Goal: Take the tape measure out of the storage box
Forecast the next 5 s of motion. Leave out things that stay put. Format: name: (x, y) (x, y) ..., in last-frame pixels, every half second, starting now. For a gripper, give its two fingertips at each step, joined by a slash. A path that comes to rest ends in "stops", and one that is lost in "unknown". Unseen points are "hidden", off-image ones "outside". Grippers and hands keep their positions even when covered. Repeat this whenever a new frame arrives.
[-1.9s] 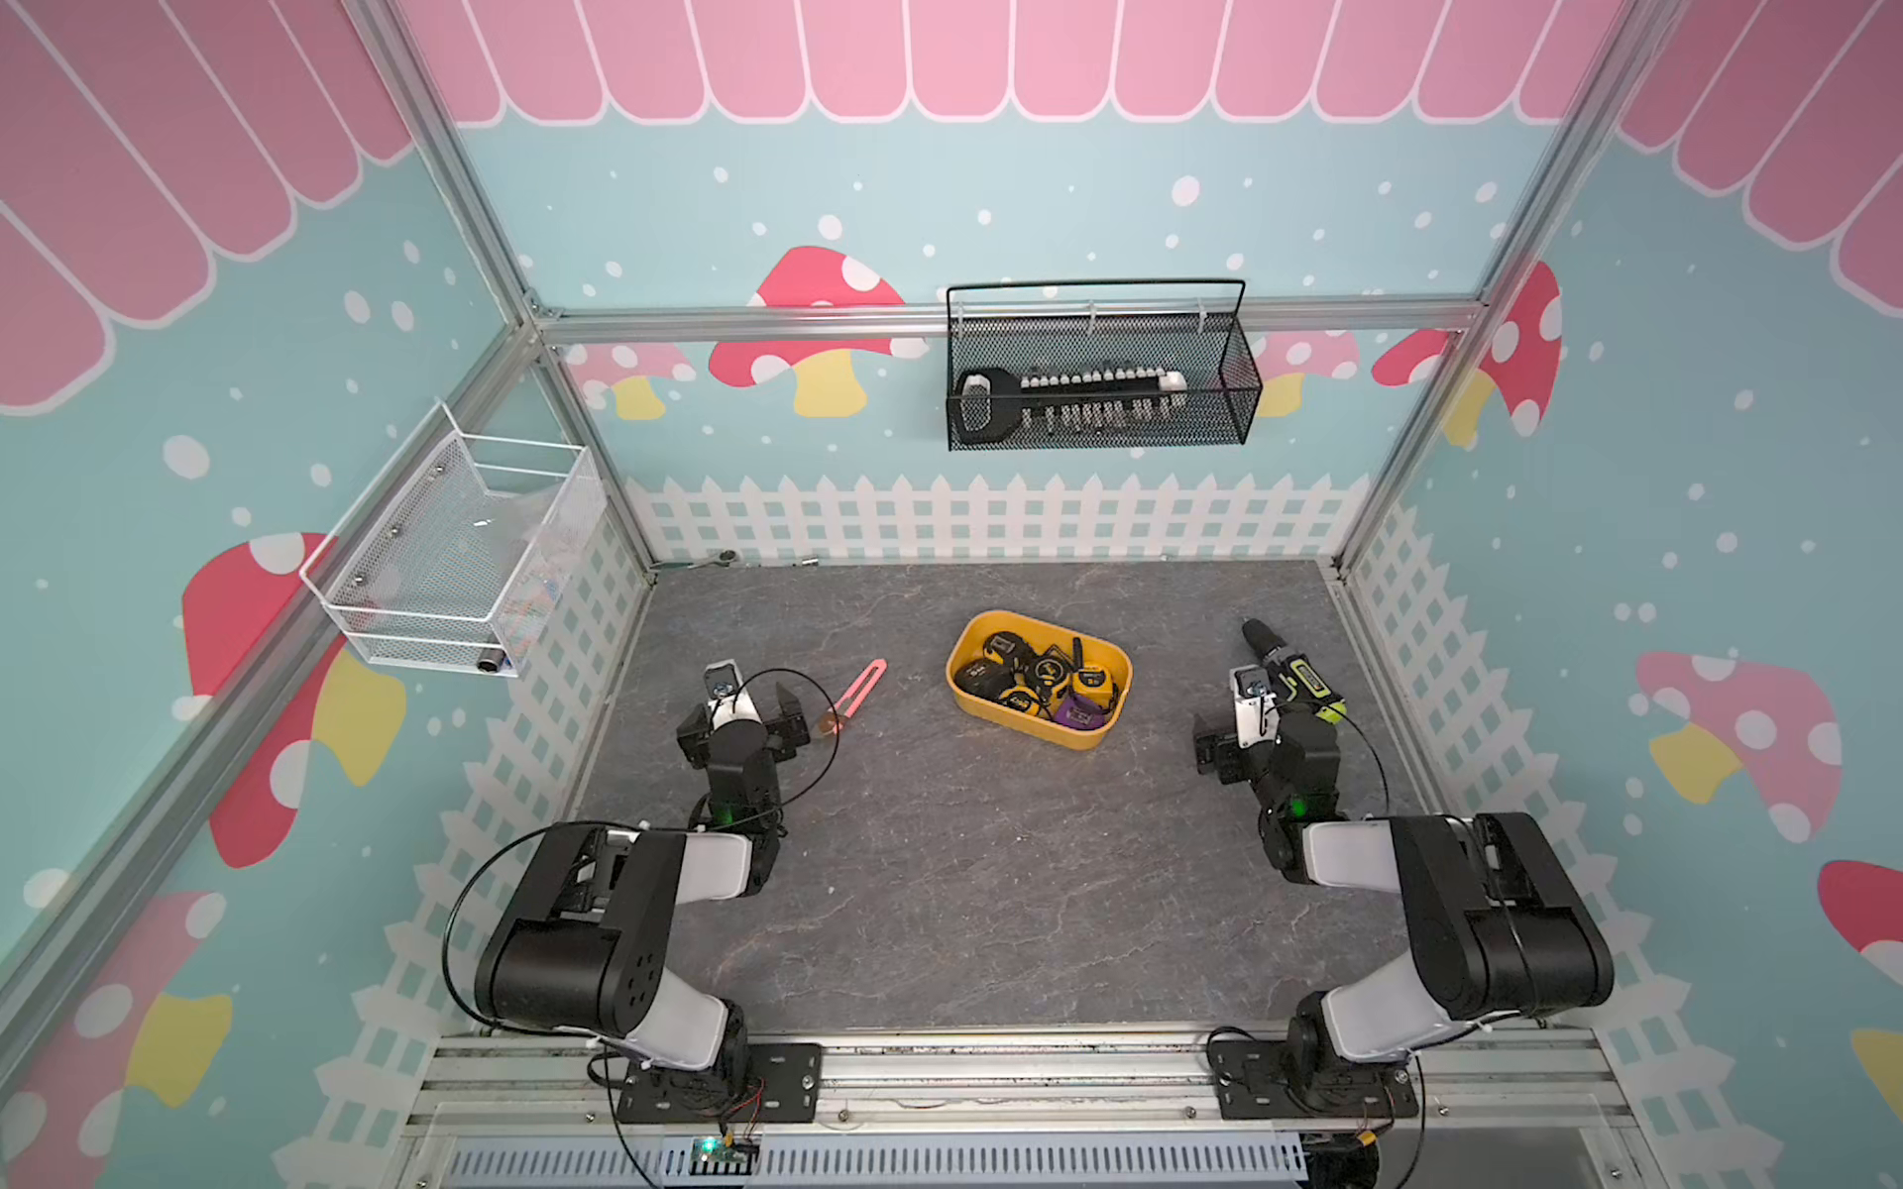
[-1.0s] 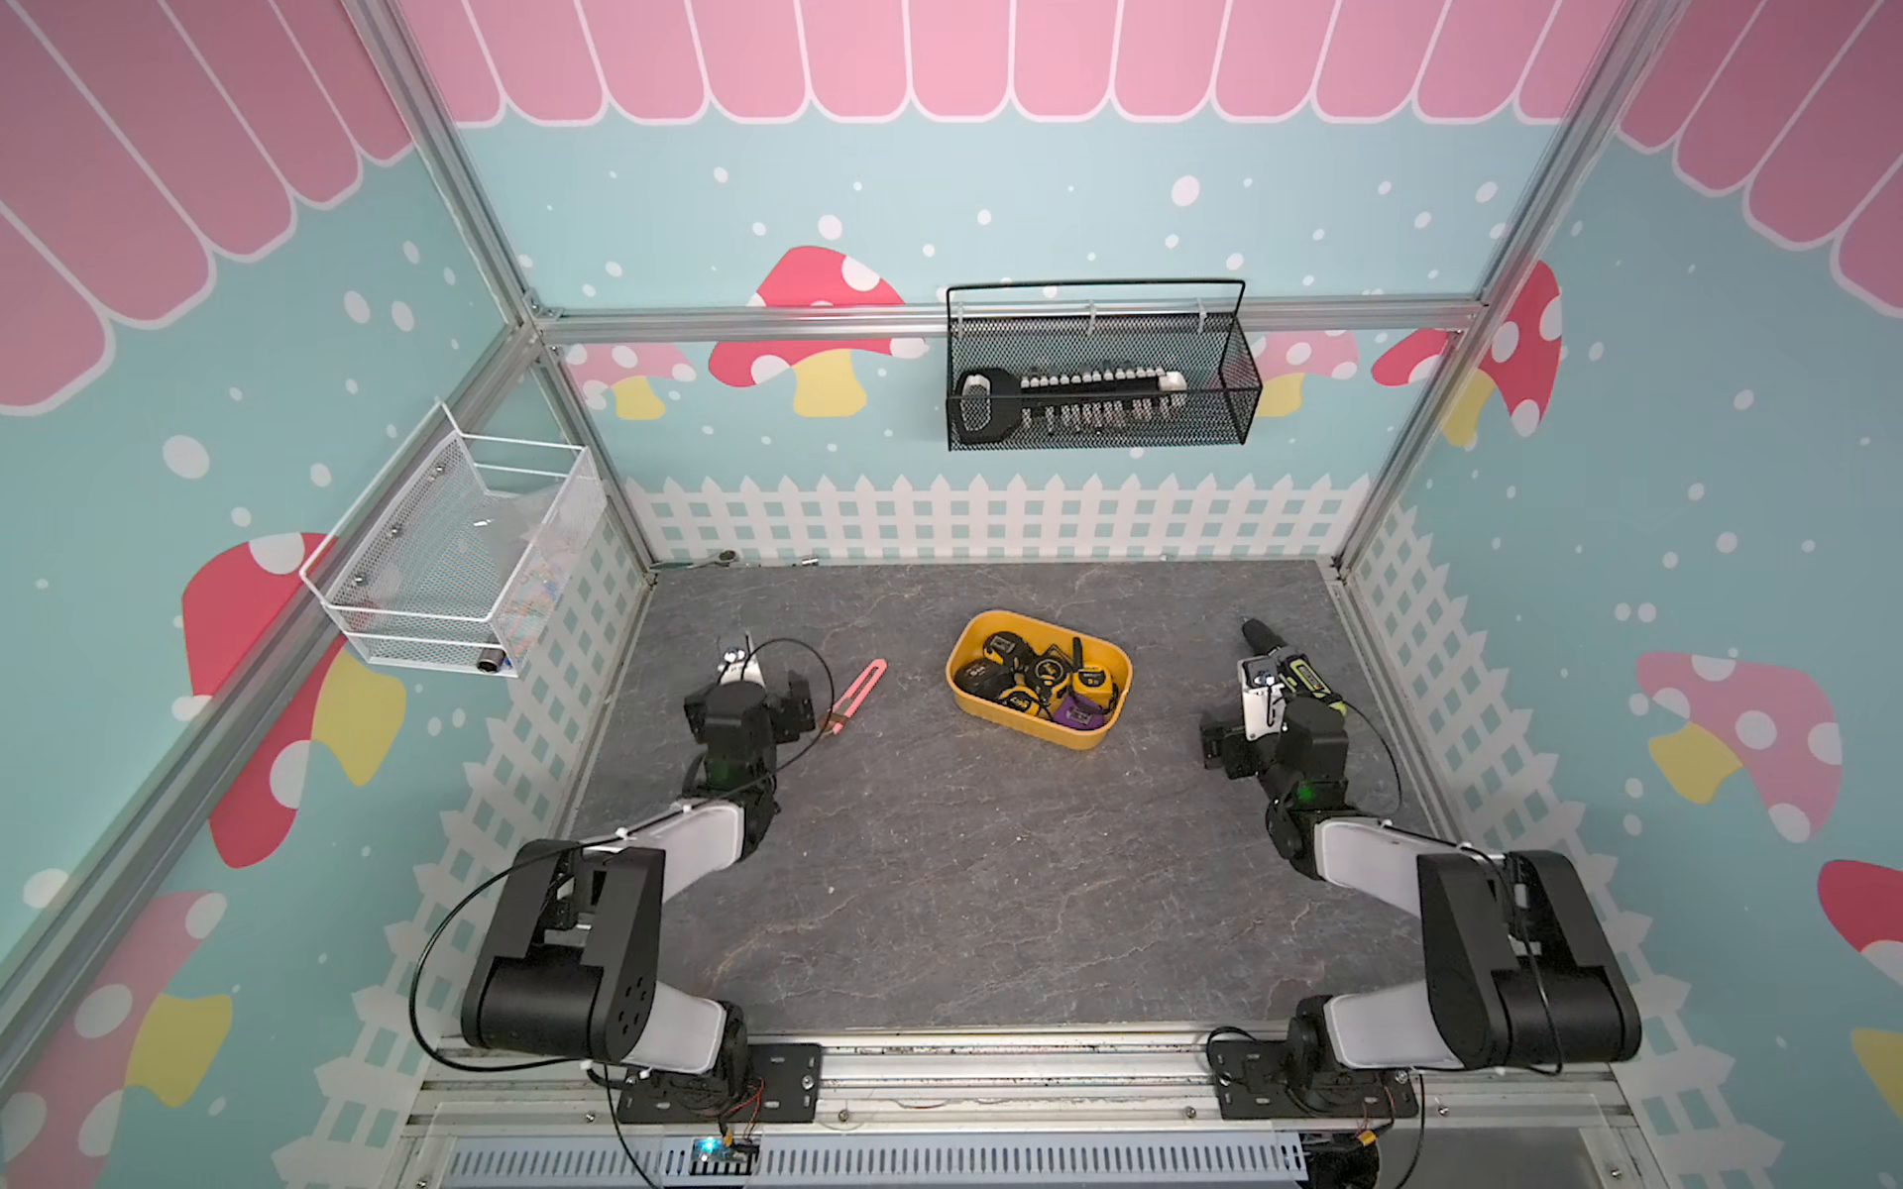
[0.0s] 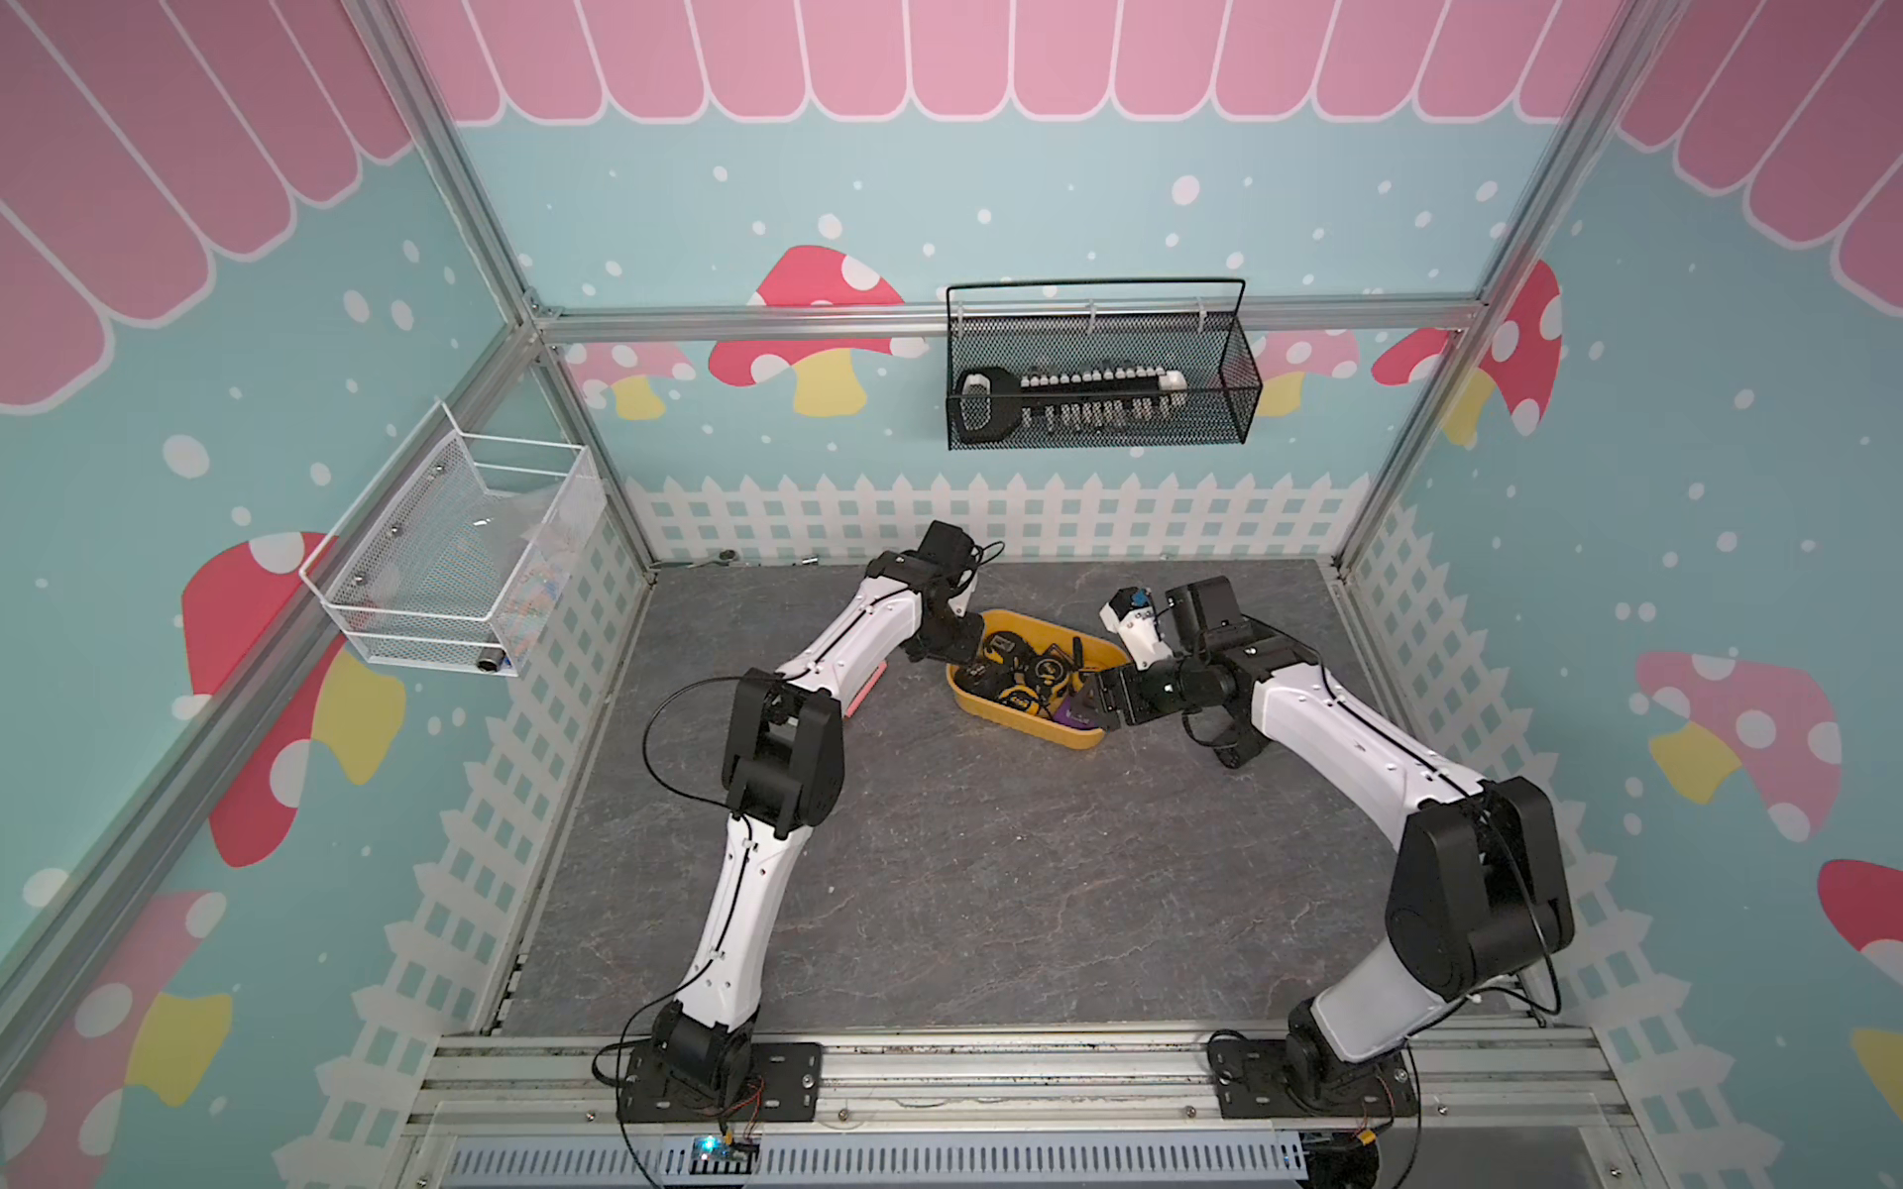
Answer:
yellow storage box: (1038, 678) (1023, 690) (1008, 704) stops
black tape measure: (984, 678) (969, 698) (955, 716) (955, 716) (955, 716) (955, 716) (966, 714) (991, 700) (1010, 689) stops
round black and yellow tape measure: (1005, 651) (988, 666) (972, 684) stops
robot's left gripper: (942, 652)/(973, 658) (944, 678)/(946, 678) (902, 686)/(956, 695) (950, 695)/(1002, 713) (934, 708)/(986, 732) (939, 712)/(980, 728) (948, 712)/(989, 725) (966, 677)/(1007, 672) (991, 693)/(1030, 677) (987, 679)/(1025, 662) (986, 677)/(1023, 660)
robot's right gripper: (1075, 705)/(1124, 690) (1041, 698)/(1084, 684) (1028, 706)/(1070, 695) (1032, 710)/(1074, 699) (1043, 718)/(1085, 710) (1045, 717)/(1085, 710) (1046, 716)/(1083, 711) (1036, 736)/(1067, 734) (1006, 690)/(1034, 683) (997, 676)/(1020, 672) (1000, 674)/(1019, 673)

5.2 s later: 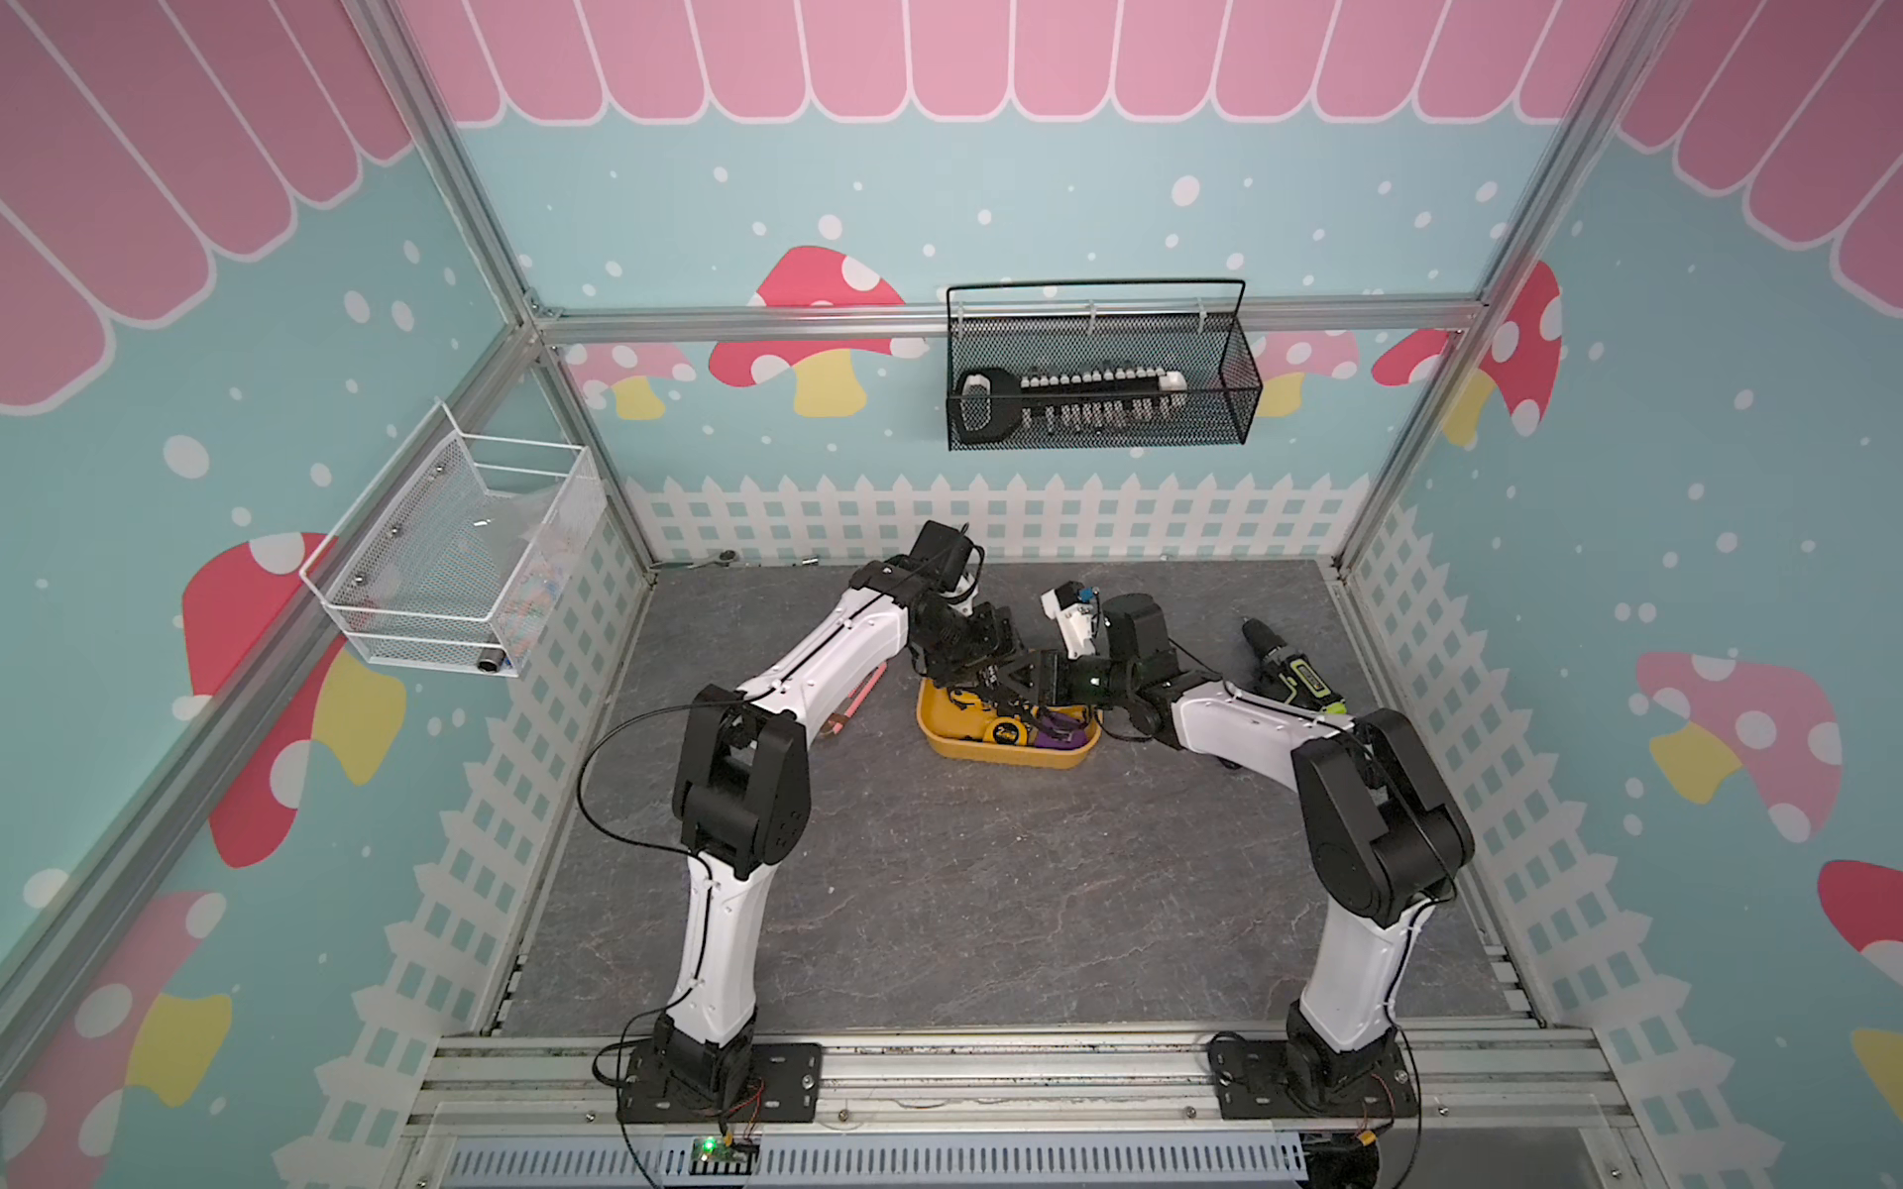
black tape measure: (1011, 681) (1106, 651) (1152, 645) (1160, 662) (1171, 678) (1171, 678) (1171, 678) (1171, 678) (1171, 678) hidden hidden
round black and yellow tape measure: (969, 687) (969, 687) (969, 687) (969, 687) (969, 687) (969, 687) (969, 685) (973, 680) (981, 667) (997, 654) (1016, 654)
robot's left gripper: (980, 676)/(1027, 654) (959, 619)/(1026, 616) (952, 672)/(1017, 691) (947, 683)/(1009, 704) (946, 672)/(1008, 693) (940, 673)/(1001, 689) (943, 681)/(992, 688) (950, 690)/(989, 696) (970, 665)/(1011, 657) (1008, 676)/(1045, 658) (1014, 664)/(1049, 644)
robot's right gripper: (1000, 673)/(1019, 673) (1105, 649)/(1118, 661) (1142, 651)/(1153, 666) (1154, 655)/(1169, 671) (1181, 652)/(1215, 678) (1169, 656)/(1207, 676) (1143, 671)/(1179, 686) (1131, 673)/(1165, 685) (1063, 703)/(1089, 704) (1012, 676)/(1033, 667) (1015, 654)/(1027, 653)

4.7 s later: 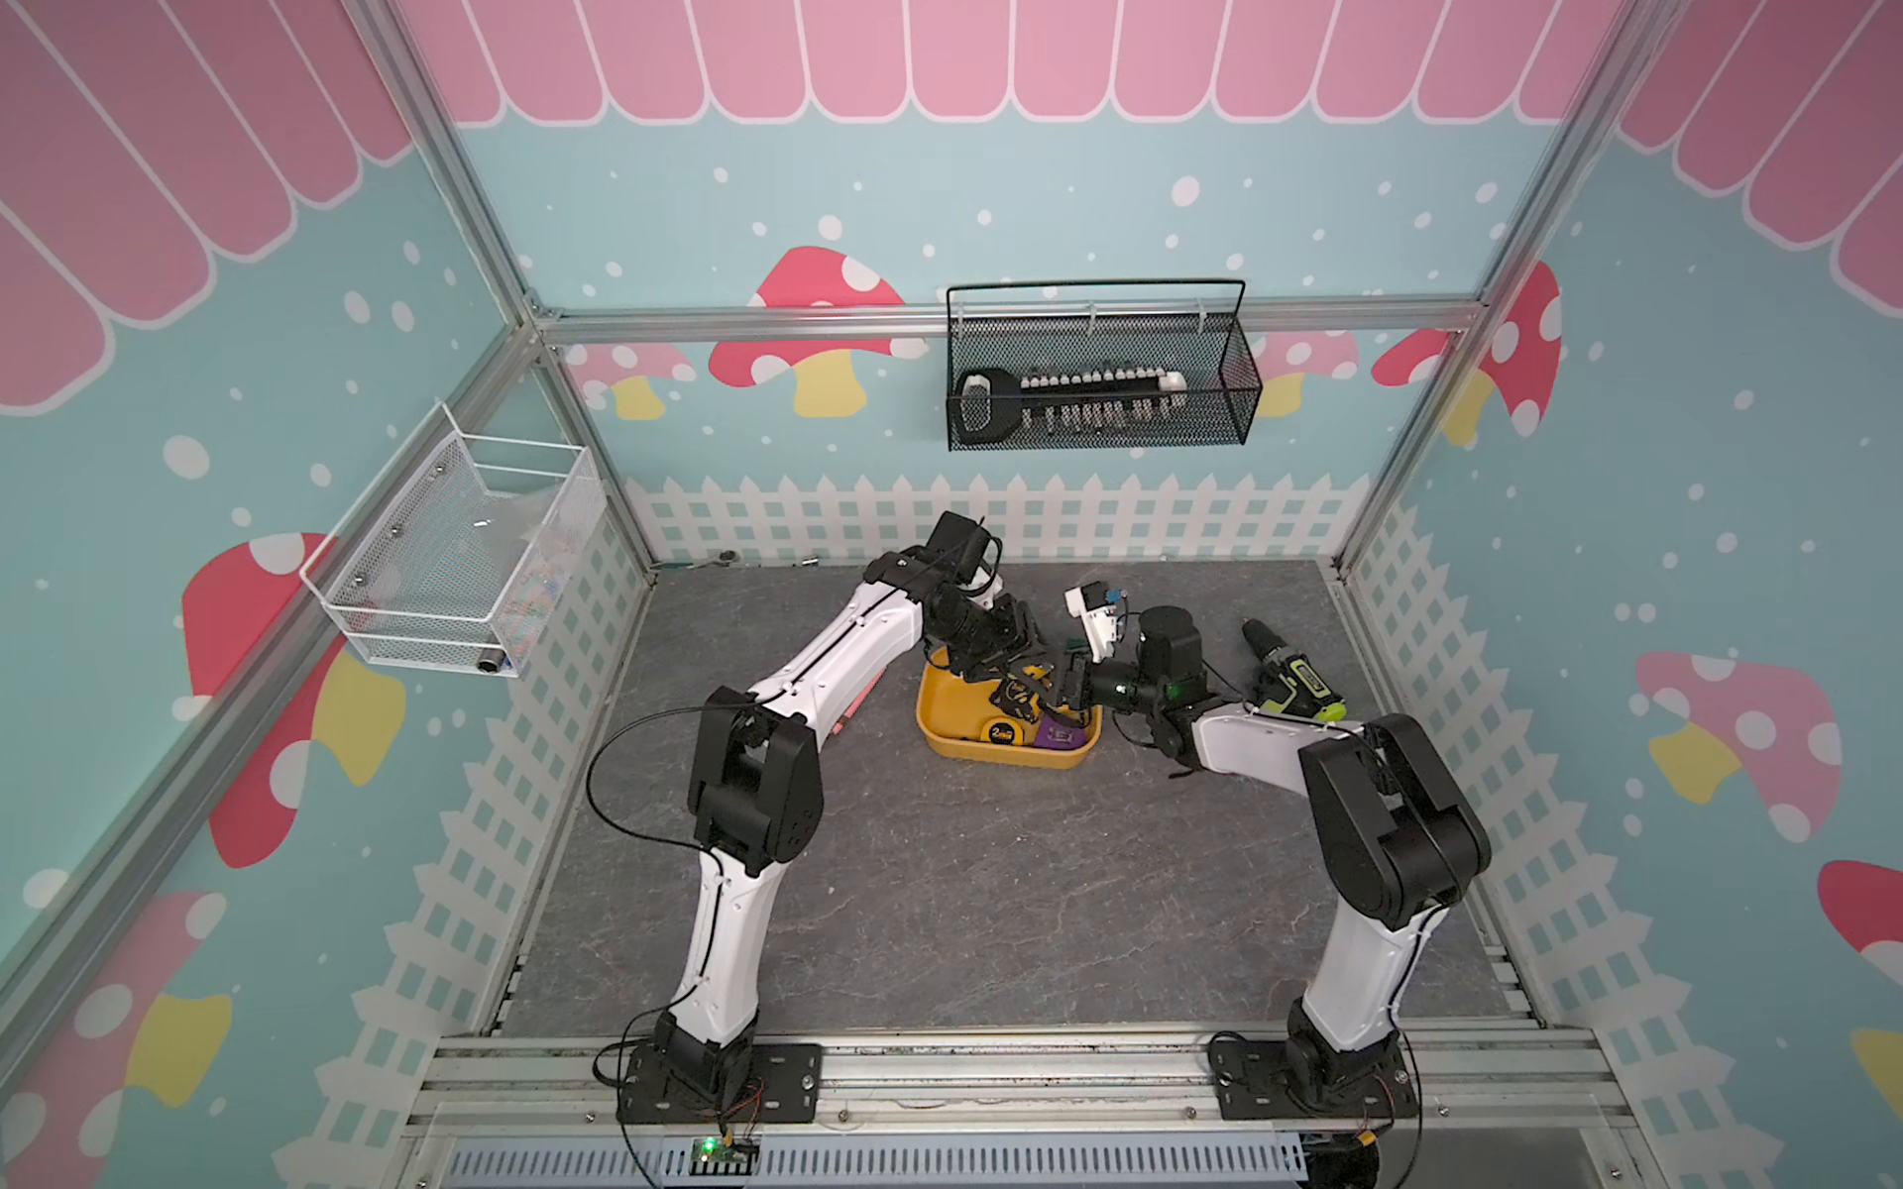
round black and yellow tape measure: (1005, 654) (1026, 654) (1131, 657) (1137, 713) (1142, 736) (1150, 740) stops
robot's left gripper: (1014, 673)/(1050, 654) (1005, 667)/(1060, 637) (985, 626)/(1052, 628) (986, 671)/(1049, 690) (989, 682)/(1049, 701) (998, 689)/(1050, 706) (1022, 662)/(1038, 665) (997, 677)/(1053, 694) (1012, 672)/(1067, 703) (1013, 661)/(1062, 687) (970, 666)/(1024, 686)
robot's right gripper: (1012, 665)/(1029, 662) (1017, 653)/(1029, 652) (1143, 636)/(1153, 645) (1127, 729)/(1138, 740) (1131, 711)/(1165, 735) (1154, 669)/(1197, 684) (1136, 688)/(1175, 701) (1114, 694)/(1151, 704) stops

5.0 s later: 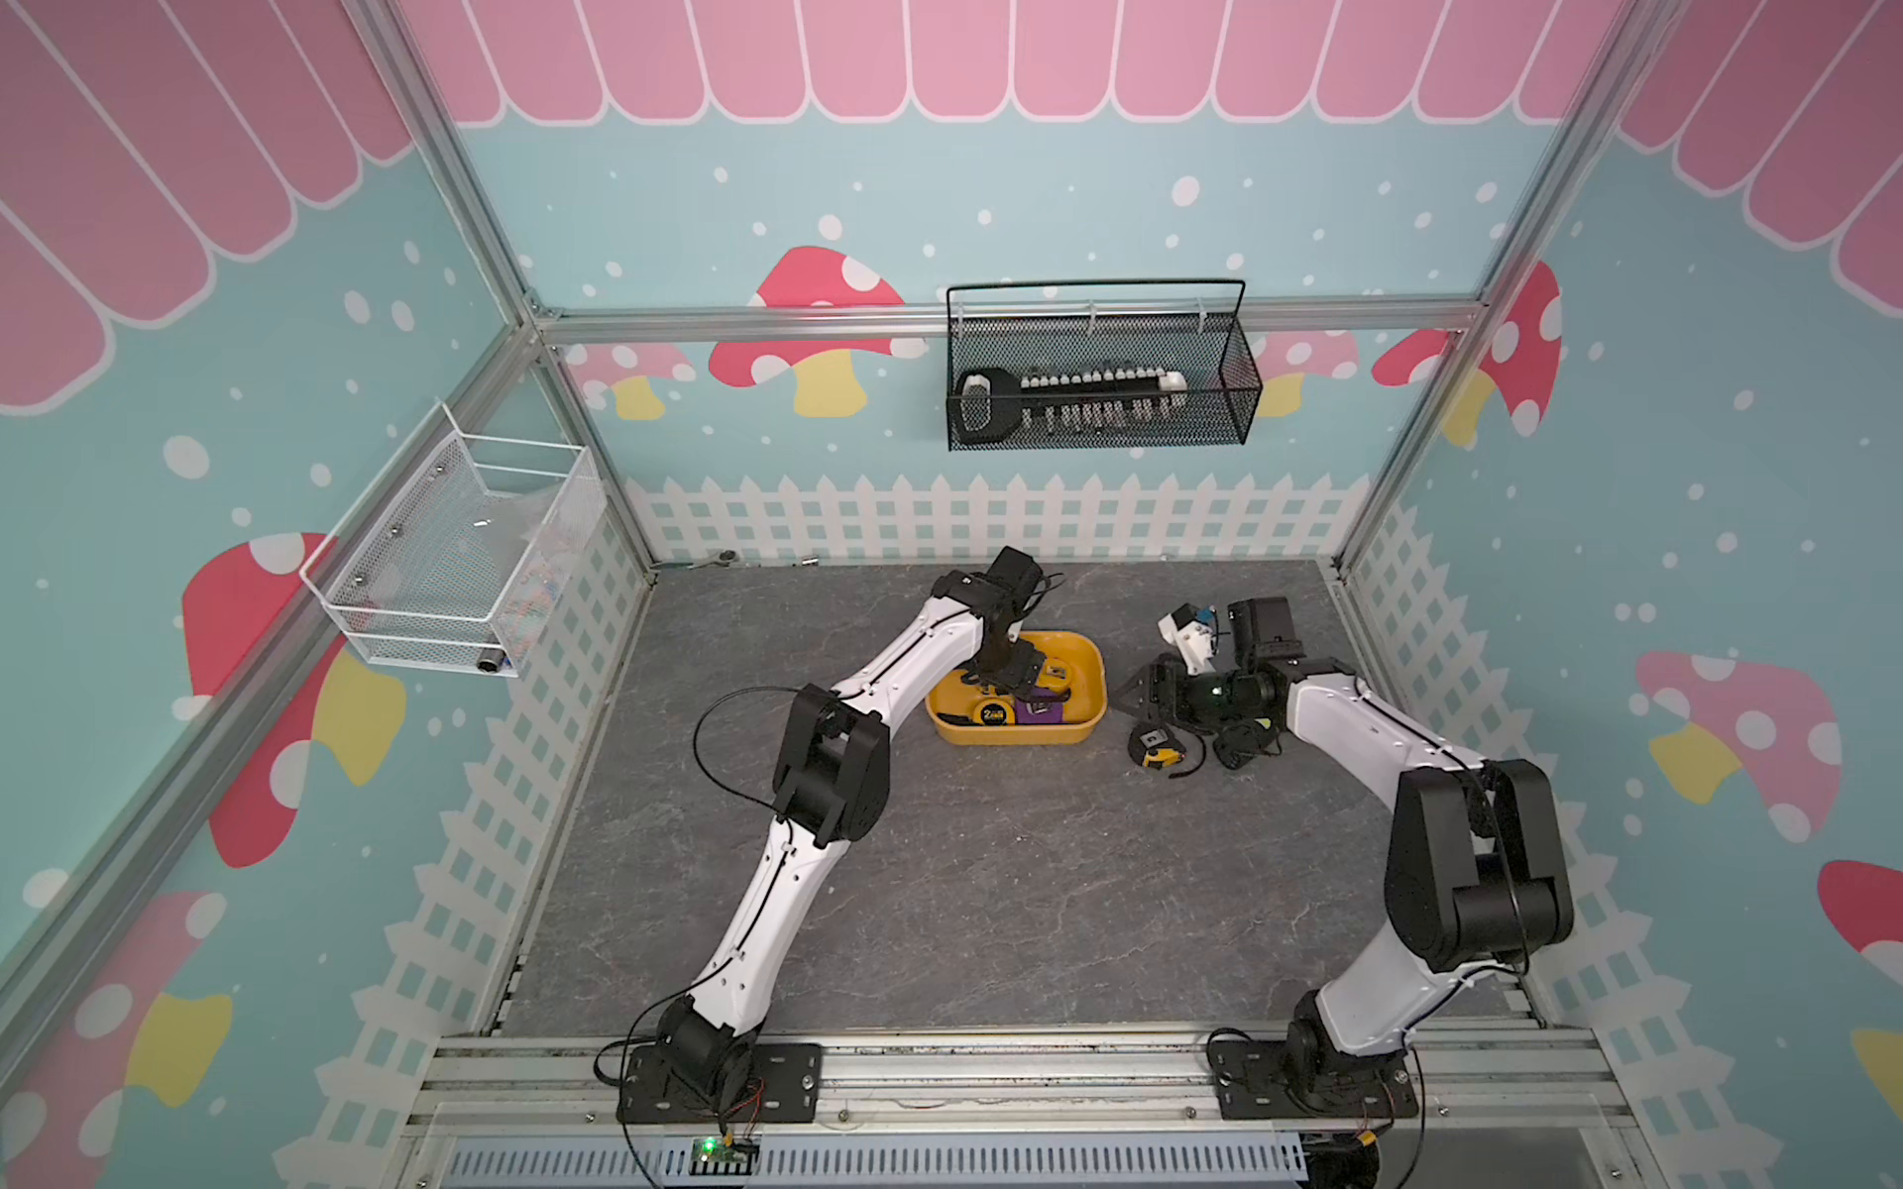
robot's left gripper: (970, 666)/(1023, 686) (980, 659)/(1036, 676) (991, 679)/(1028, 683) (987, 667)/(1029, 665) (991, 683)/(1031, 666) (986, 677)/(1026, 665) (960, 681)/(1022, 668) (955, 682)/(1018, 678) (975, 685)/(1009, 687) (989, 657)/(1026, 641) (1000, 660)/(1035, 638)
robot's right gripper: (1110, 701)/(1147, 711) (1110, 700)/(1147, 710) (1105, 703)/(1141, 714) (1067, 712)/(1098, 717) (1008, 694)/(1034, 694) (1023, 709)/(1060, 706) (1050, 709)/(1091, 706) (1053, 703)/(1094, 701) (1052, 704)/(1092, 704) (1023, 701)/(1058, 702) (1003, 656)/(1027, 655)

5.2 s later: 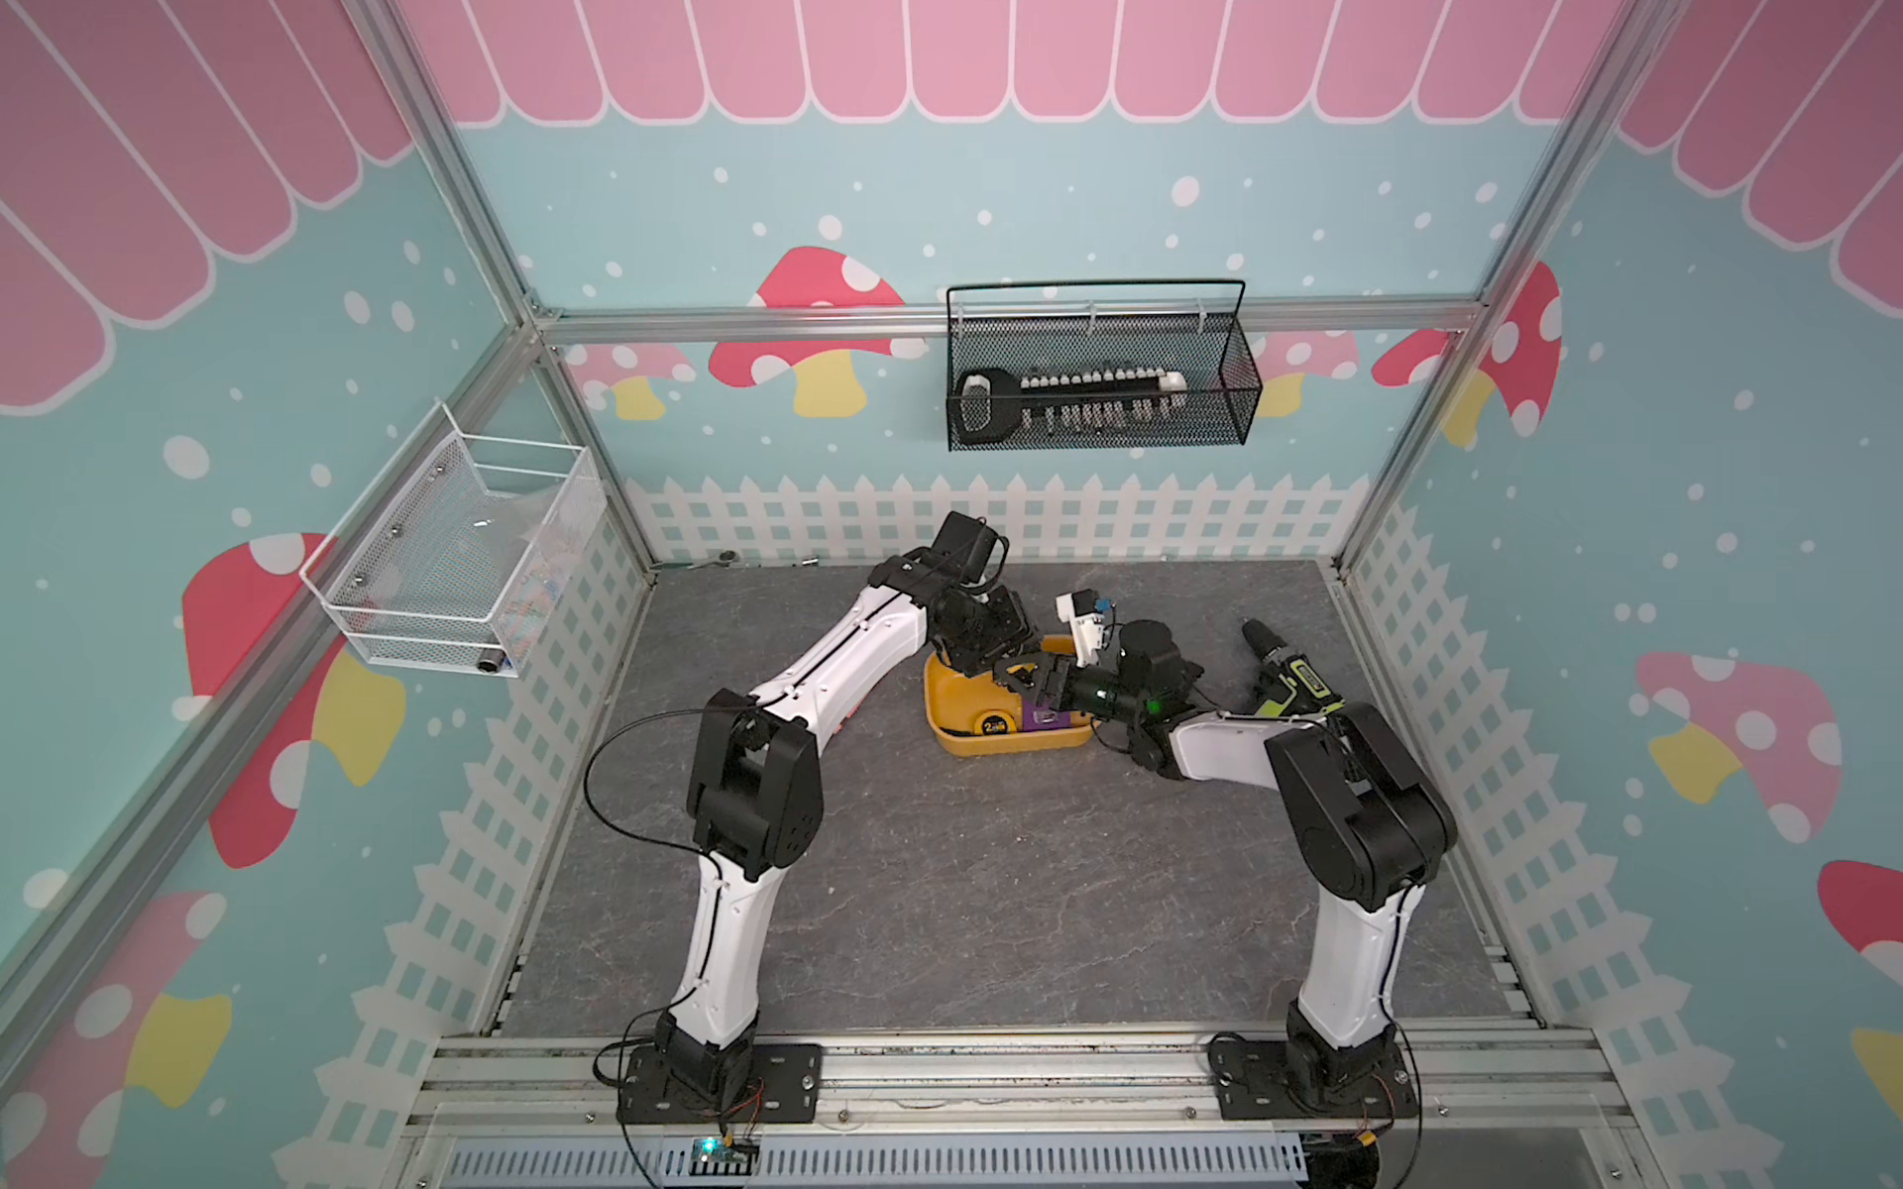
black and yellow patterned tape measure: (1017, 666) (1050, 662) (1147, 700) (1145, 798) (1169, 801) stops
purple tape measure: (1044, 710) (1044, 710) (1044, 710) (1044, 710) (1044, 715) (1039, 716) (1012, 719) stops
small yellow tape measure with black label: (993, 722) (993, 722) (993, 722) (993, 722) (993, 722) (988, 722) (963, 718) stops
robot's left gripper: (1004, 661)/(1039, 638) (989, 638)/(1052, 613) (1013, 653)/(1078, 669) (1007, 686)/(1068, 711) (1013, 699)/(1073, 723) (1017, 710)/(1068, 732) (1004, 704)/(1034, 711) (991, 657)/(1043, 657) (994, 714)/(1051, 739) (984, 717)/(1035, 744) (986, 712)/(1026, 719)
robot's right gripper: (998, 664)/(1016, 665) (1033, 670)/(1043, 673) (1130, 722)/(1141, 730) (1123, 817)/(1144, 839) (1165, 746)/(1204, 771) (1164, 754)/(1204, 778) (1141, 743)/(1175, 761) (1064, 736)/(1094, 743) (1069, 718)/(1103, 722) (1081, 716)/(1117, 720) (1082, 733)/(1116, 738)

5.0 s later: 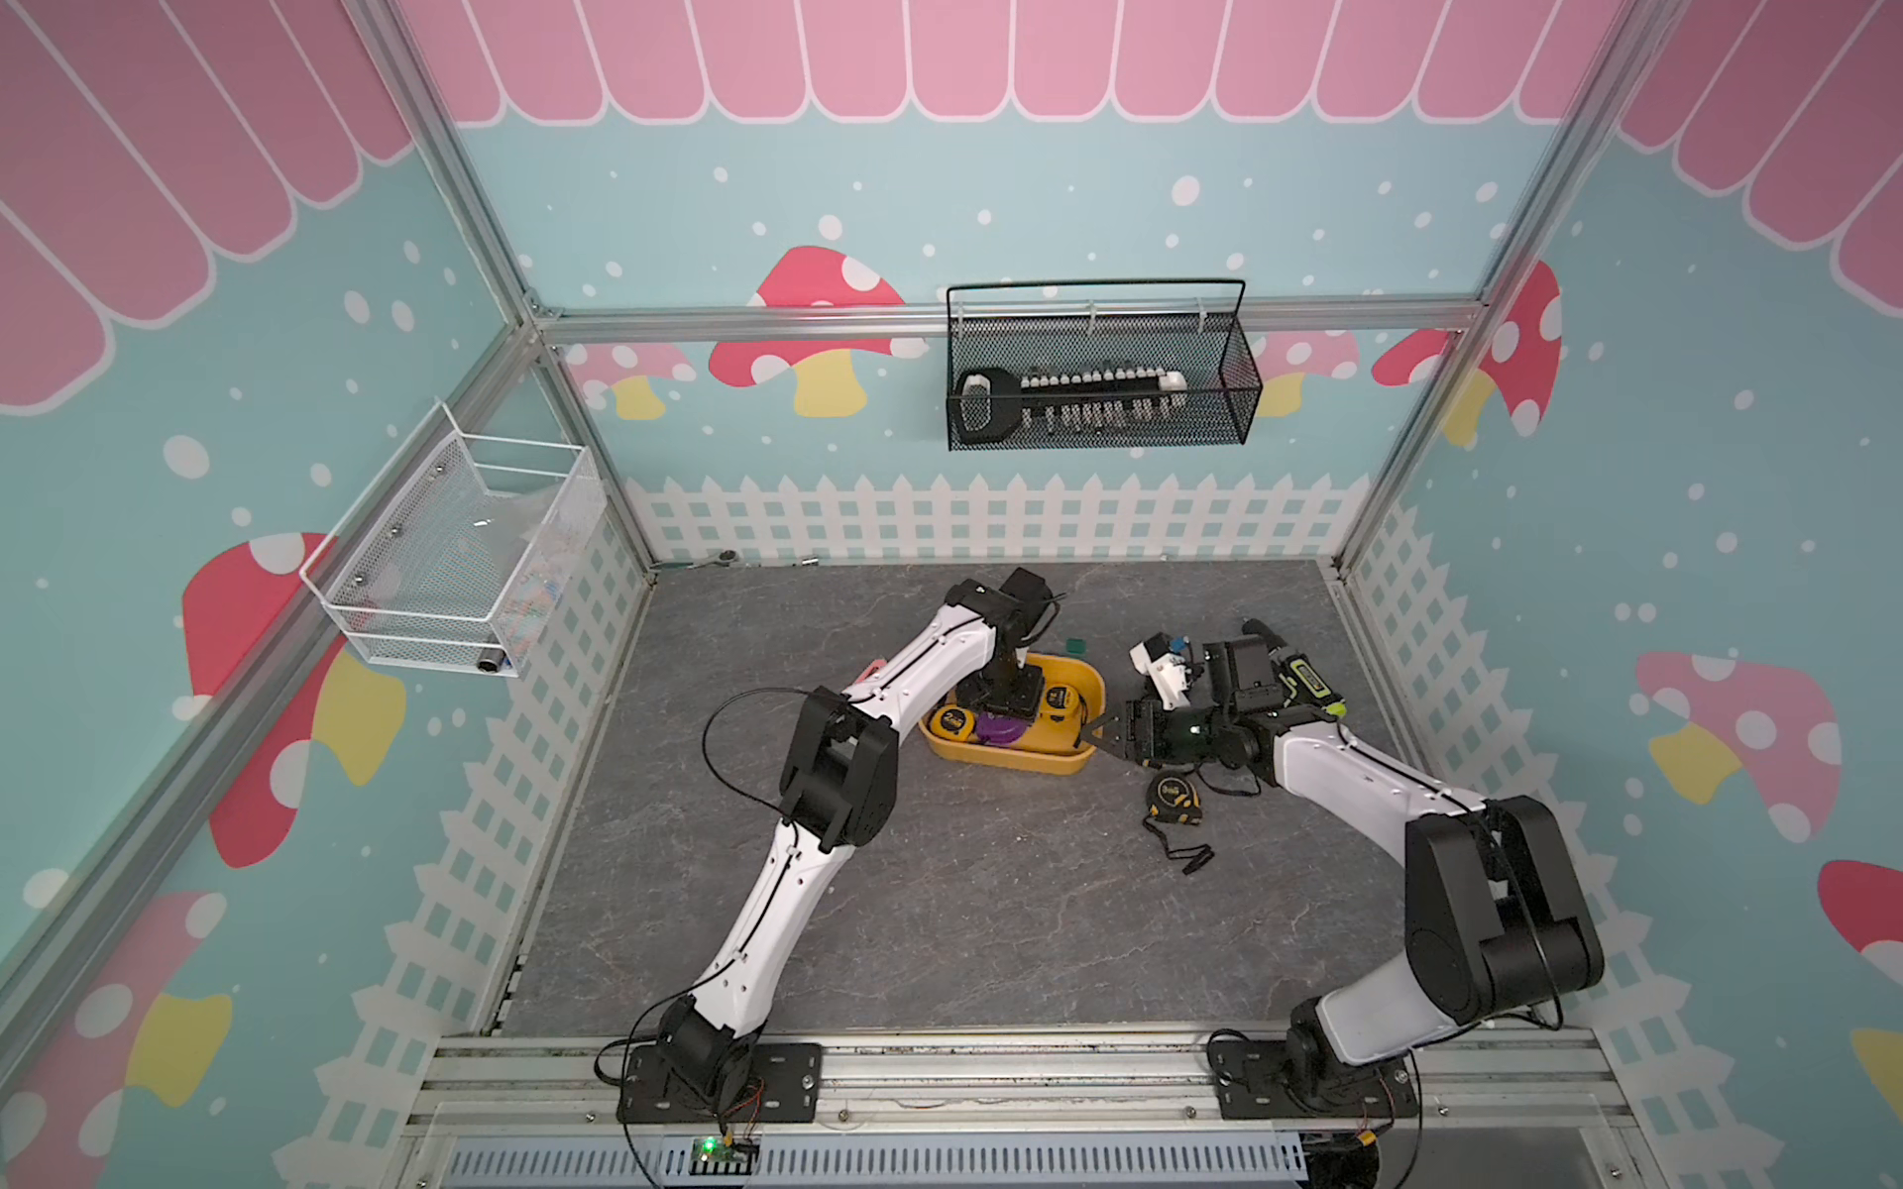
purple tape measure: (1002, 719) (1011, 675) (1029, 684) (1041, 674) (1148, 691) (1192, 761) (1218, 799) (1238, 806) stops
yellow tape measure: (1056, 702) (1050, 702) (1050, 702) (1050, 702) (1050, 702) (1050, 702) (1050, 702) (1050, 702) hidden (1041, 699) (1005, 663)
robot's left gripper: (987, 712)/(1026, 719) (995, 673)/(1035, 661) (1013, 688)/(1050, 668) (1019, 676)/(1059, 651) (1015, 625)/(1083, 629) (1017, 686)/(1074, 717) (1022, 679)/(1080, 710) (1021, 698)/(1076, 729) (1025, 700)/(1078, 723) (1035, 703)/(1067, 713) (1008, 671)/(1042, 663)
robot's right gripper: (1082, 733)/(1116, 738) (1053, 719)/(1083, 723) (1019, 695)/(1046, 698) (1025, 677)/(1036, 678) (1145, 700)/(1154, 710) (1193, 800)/(1202, 815) (1224, 792)/(1231, 808) (1221, 806)/(1236, 840) (1261, 739)/(1299, 778) (1229, 742)/(1263, 777) (1109, 726)/(1144, 737)

